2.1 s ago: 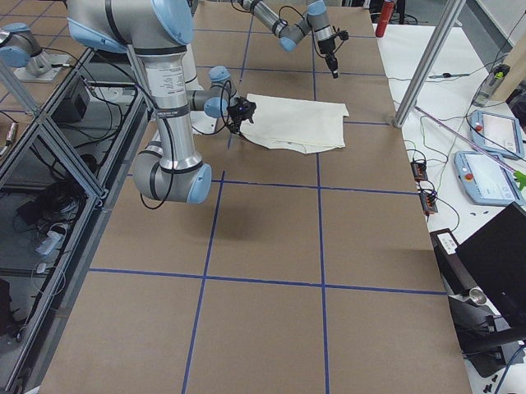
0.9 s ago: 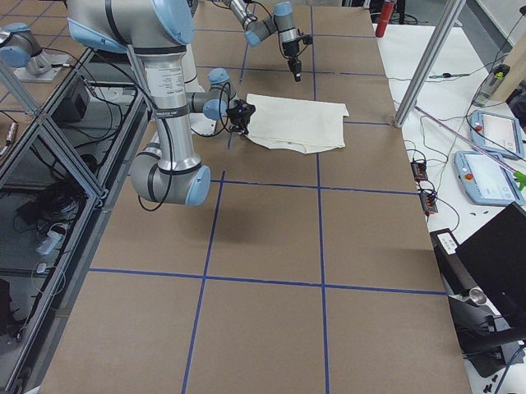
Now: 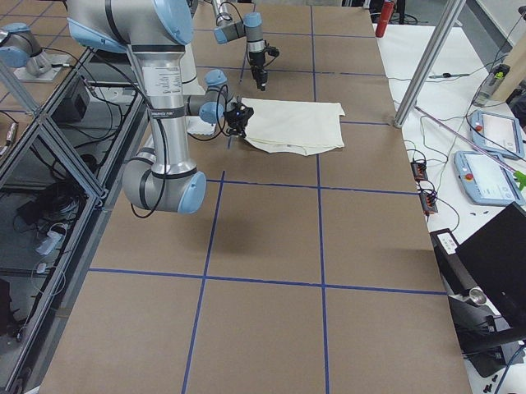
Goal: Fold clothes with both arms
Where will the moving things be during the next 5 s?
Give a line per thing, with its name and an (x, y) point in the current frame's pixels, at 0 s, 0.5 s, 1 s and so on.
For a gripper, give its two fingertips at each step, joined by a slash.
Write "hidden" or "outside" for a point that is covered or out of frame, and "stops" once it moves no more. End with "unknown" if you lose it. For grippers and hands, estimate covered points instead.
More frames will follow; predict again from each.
cream shirt: (292, 126) (292, 126) (292, 126) (291, 125) (286, 124) (273, 121) (279, 123) (287, 126) stops
robot's left gripper: (259, 90)/(262, 91) (242, 95)/(245, 98) (241, 100)/(244, 102) (243, 102)/(244, 102) (237, 92)/(237, 92) (226, 76)/(227, 76) (271, 78)/(271, 78) (300, 90)/(300, 91) (309, 93)/(310, 93) (309, 86)/(311, 88) (295, 98)/(295, 98)
robot's right gripper: (245, 137)/(244, 137) (244, 138)/(244, 138) (244, 138)/(244, 138) (244, 137)/(244, 138) (239, 132)/(239, 133) (234, 120)/(233, 120) (275, 118)/(275, 118) (295, 133)/(294, 134) (302, 143)/(302, 143) stops

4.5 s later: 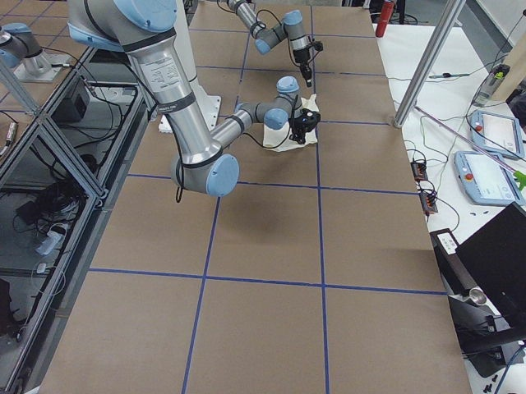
robot's left gripper: (309, 87)/(310, 88) (293, 98)/(293, 98) (284, 99)/(284, 99) (267, 101)/(267, 101) (256, 104)/(256, 104) (251, 100)/(251, 100) (264, 92)/(264, 92) (270, 103)/(270, 103) (266, 106)/(266, 106) (261, 107)/(261, 107) (258, 101)/(258, 101)
robot's right gripper: (303, 143)/(303, 143) (304, 143)/(303, 143) (304, 142)/(304, 143) (304, 142)/(304, 143) (304, 142)/(304, 142) (311, 138)/(309, 140) (325, 131)/(318, 144) stops

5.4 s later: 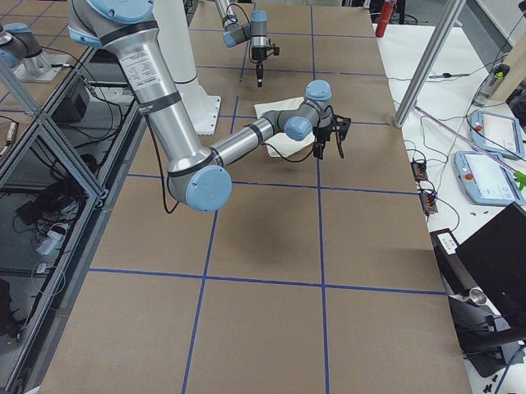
robot's left gripper: (260, 88)/(260, 88) (286, 57)/(286, 57) (310, 13)/(310, 13) outside outside outside outside stops
robot's right gripper: (328, 142)/(321, 159) (338, 182)/(336, 203) (330, 221)/(332, 247) (324, 233)/(326, 259) (319, 240)/(321, 267) (317, 252)/(318, 278) (315, 248)/(317, 274) (311, 243)/(314, 270) (308, 237)/(312, 263) (308, 232)/(312, 258) (303, 232)/(308, 258)

